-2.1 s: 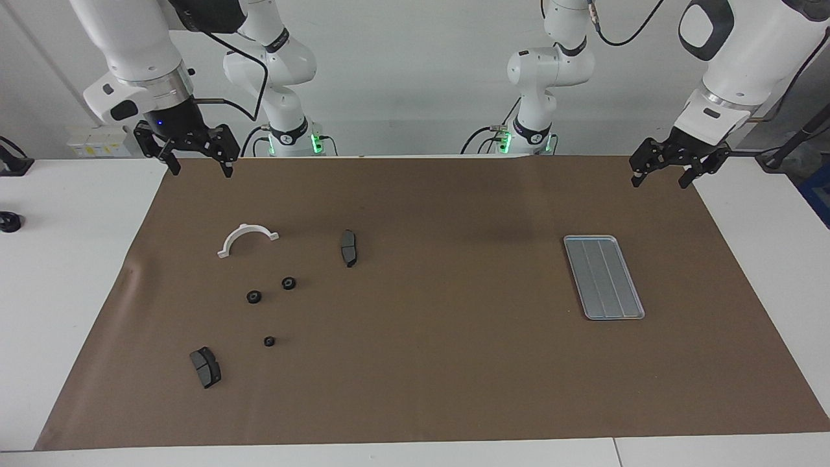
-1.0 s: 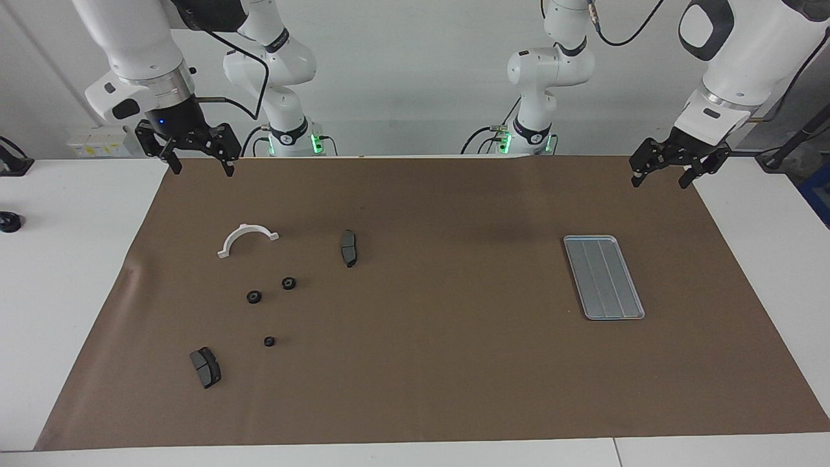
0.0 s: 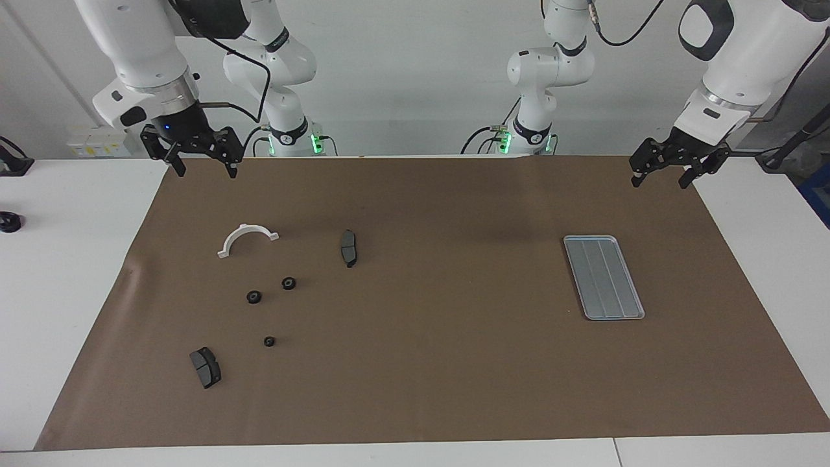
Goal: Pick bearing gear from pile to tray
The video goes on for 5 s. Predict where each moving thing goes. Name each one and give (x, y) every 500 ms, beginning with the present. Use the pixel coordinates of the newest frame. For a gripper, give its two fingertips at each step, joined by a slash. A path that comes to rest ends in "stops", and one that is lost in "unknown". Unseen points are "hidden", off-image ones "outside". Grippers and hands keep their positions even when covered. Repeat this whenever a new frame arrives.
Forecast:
black bearing gear: (254, 297) (254, 297) (254, 297) (254, 297) (254, 297) (254, 297) (256, 296) (258, 294) (303, 281) (399, 270) (448, 276)
robot's right gripper: (184, 173)/(231, 175) (206, 228)/(250, 225) (220, 287)/(260, 281) (233, 297)/(271, 292) (233, 295)/(269, 288) (236, 296)/(267, 290) (242, 298)/(267, 293) (249, 298)/(262, 295) (283, 282)/(298, 280) (392, 267)/(406, 267) (457, 281)/(470, 281)

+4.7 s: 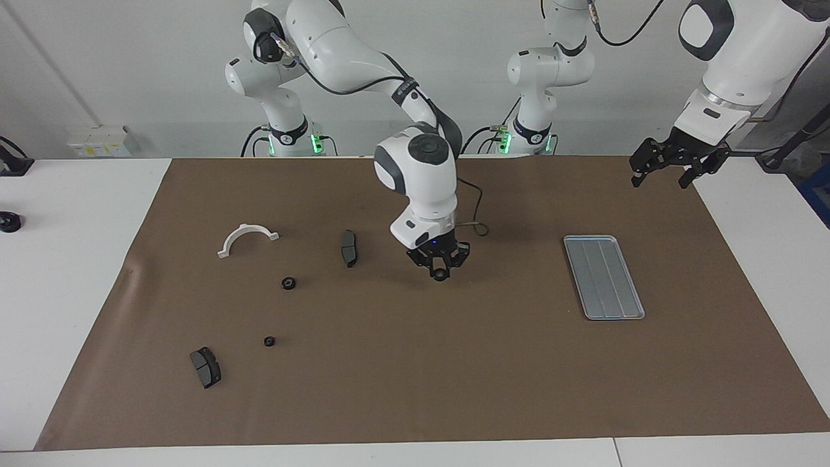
black bearing gear: (440, 274) (454, 279) (456, 283) (454, 284) (454, 284) (454, 284) (454, 284) (454, 284) (457, 284) (480, 285) (568, 290)
black bearing gear: (289, 283) (289, 283) (289, 283) (289, 283) (289, 283) (289, 283) (289, 283) (289, 283) (289, 283) (292, 282) (372, 263)
robot's left gripper: (638, 183)/(683, 183) (637, 182)/(682, 183) (637, 180)/(682, 181) (597, 194)/(642, 197) (506, 242)/(547, 244) (465, 270)/(503, 271) (446, 289)/(477, 290) (443, 288)/(471, 289) (451, 290)/(464, 290) (486, 293)/(499, 291) (571, 297)/(584, 295)
robot's right gripper: (432, 275)/(446, 275) (453, 281)/(466, 281) (442, 281)/(464, 282) (361, 278)/(402, 279) (282, 281)/(321, 273) (264, 288)/(300, 278) (271, 286)/(303, 277) (278, 285)/(298, 279) (282, 284)/(295, 280) (288, 280)/(301, 278) (365, 261)/(379, 260)

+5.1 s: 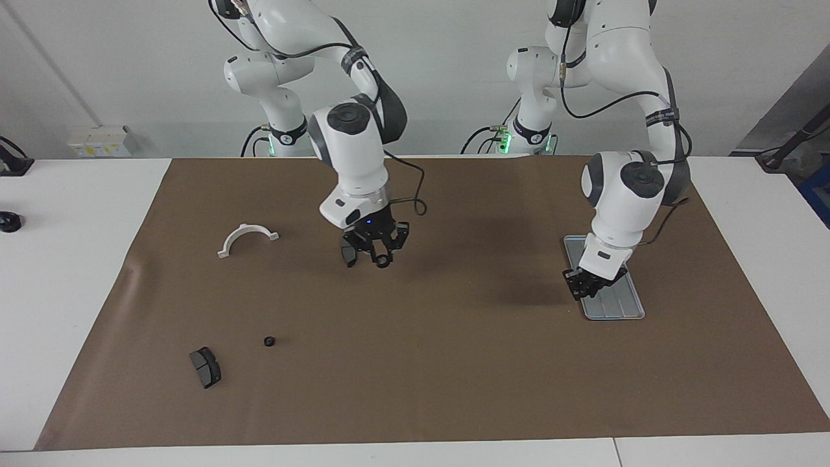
black bearing gear: (578, 291) (594, 297) stops
black bearing gear: (383, 261) (436, 269) (451, 279) (450, 282) (450, 282) (450, 282) (450, 282) (450, 282) (453, 278) (478, 266) (546, 259)
small black bearing gear: (270, 341) (270, 341) (270, 341) (270, 341) (270, 341) (270, 341) (270, 341) (270, 341) (270, 341) (272, 341) (344, 308)
robot's left gripper: (577, 297)/(590, 294) (601, 302)/(614, 300) (599, 305)/(612, 304) (592, 302)/(625, 299) (541, 284)/(580, 283) (464, 277)/(501, 277) (439, 284)/(474, 284) (436, 284)/(470, 285) (443, 283)/(457, 283) (471, 270)/(485, 268) (551, 260)/(564, 257)
robot's right gripper: (375, 260)/(389, 260) (446, 270)/(459, 270) (442, 276)/(462, 276) (391, 282)/(430, 284) (297, 306)/(339, 302) (249, 333)/(289, 321) (256, 341)/(284, 332) (260, 341)/(280, 335) (265, 342)/(275, 338) (266, 342)/(276, 339) (322, 314)/(332, 313)

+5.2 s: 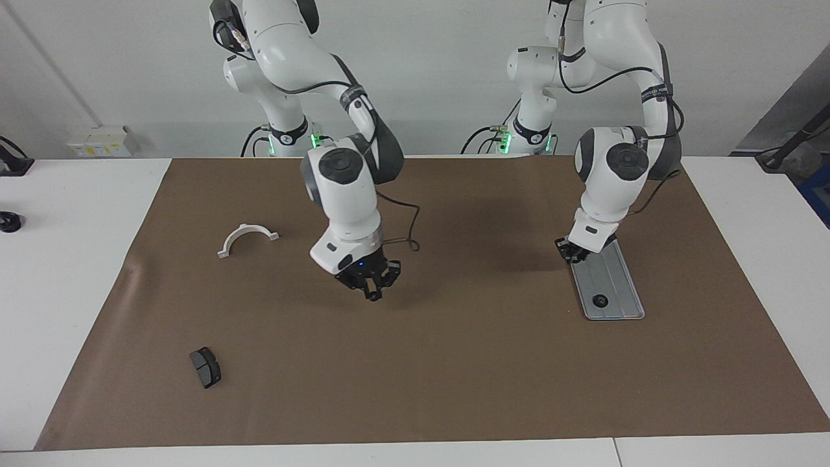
black bearing gear: (572, 257) (603, 258) stops
small black bearing gear: (372, 296) (440, 283) (442, 287) (442, 287) (442, 287) (442, 287) (442, 287) (442, 287) (442, 287) (447, 284) (476, 274)
robot's left gripper: (569, 261)/(582, 258) (604, 262)/(614, 258) (604, 259)/(615, 255) (600, 260)/(621, 252) (578, 263)/(613, 257) (509, 264)/(546, 263) (451, 278)/(484, 277) (440, 288)/(465, 288) (434, 290)/(459, 290) (439, 288)/(448, 288) (465, 279)/(474, 278)
robot's right gripper: (368, 296)/(378, 296) (439, 282)/(448, 283) (432, 285)/(452, 286) (361, 294)/(401, 295) (271, 264)/(316, 267) (197, 216)/(242, 221) (166, 186)/(210, 192) (169, 172)/(213, 176) (177, 172)/(222, 176) stops

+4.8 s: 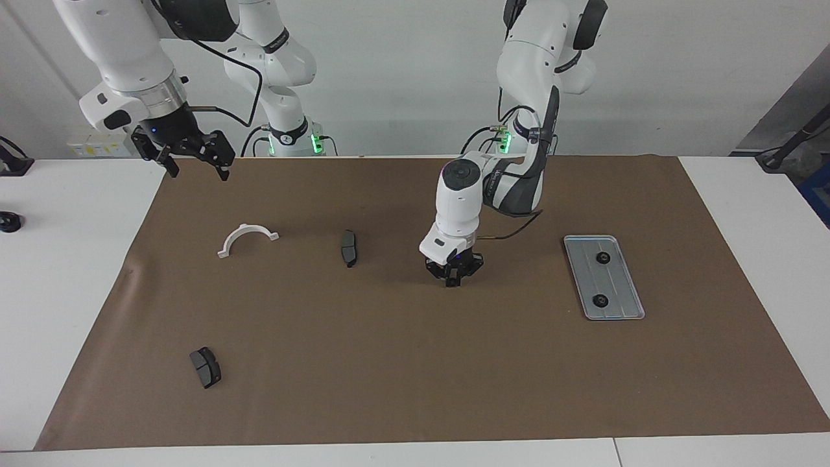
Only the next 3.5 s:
small black bearing gear: (451, 282) (503, 267) (534, 267) (566, 266) (586, 266) stops
robot's left gripper: (448, 284)/(457, 283) (508, 267)/(517, 266) (566, 258)/(575, 256) (586, 262)/(595, 261) (582, 266)/(597, 264) (580, 258)/(615, 256) (608, 228)/(650, 226) (626, 193)/(672, 191)

